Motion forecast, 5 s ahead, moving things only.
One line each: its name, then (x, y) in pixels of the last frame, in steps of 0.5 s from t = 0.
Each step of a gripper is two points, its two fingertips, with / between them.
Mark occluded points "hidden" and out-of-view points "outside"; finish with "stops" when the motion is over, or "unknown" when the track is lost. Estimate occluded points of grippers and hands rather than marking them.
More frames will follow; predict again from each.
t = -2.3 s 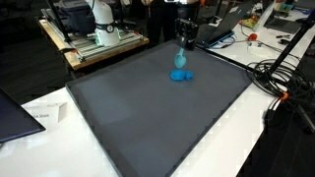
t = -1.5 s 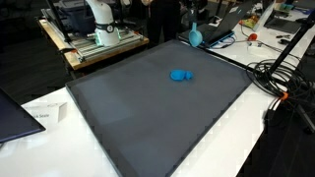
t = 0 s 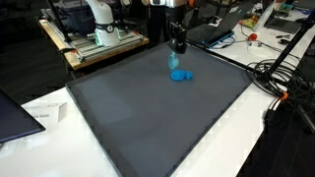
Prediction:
light blue scoop with black grip block: (176, 55) (173, 58) (170, 62) (167, 66) (165, 68) (165, 68) (164, 69) (164, 69) (162, 71) (161, 71) (164, 69)
gripper: (173, 45)/(178, 50) (171, 49)/(176, 54) (168, 53)/(174, 57) (167, 56)/(173, 60) (165, 59)/(171, 63) (165, 60)/(172, 63) (165, 60)/(172, 64) (165, 61)/(172, 65) (163, 64)/(170, 67) (163, 64)/(170, 68) (166, 62)/(173, 65)

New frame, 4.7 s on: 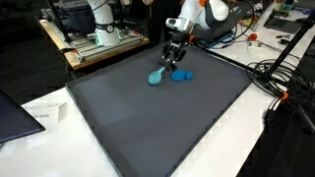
light blue scoop with black grip block: (161, 71) (166, 68) (170, 63) (170, 62) (168, 62) (166, 63) (164, 64) (167, 64) (170, 64) stops
gripper: (163, 64)/(170, 67) (167, 60)/(174, 63) (172, 54)/(179, 57) (176, 48)/(183, 51) (177, 46)/(184, 49) (167, 53)/(173, 58) (165, 55)/(170, 60) (169, 54)/(174, 59) (170, 54)/(176, 59) (169, 54)/(177, 57) (166, 55)/(174, 57)

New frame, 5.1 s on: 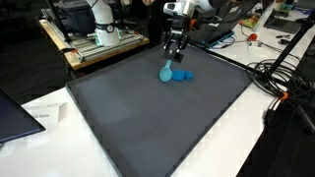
light blue scoop with black grip block: (169, 65) (170, 67) (168, 69) (166, 72) (165, 72) (164, 72) (164, 70) (167, 67) (169, 68) stops
gripper: (166, 55)/(174, 57) (167, 56)/(176, 57) (165, 59)/(175, 60) (162, 62)/(172, 63) (161, 62)/(171, 63) (160, 62)/(170, 62) (159, 62)/(169, 62) (163, 50)/(173, 49) (171, 38)/(182, 36) (170, 34)/(183, 34) (177, 22)/(191, 22)

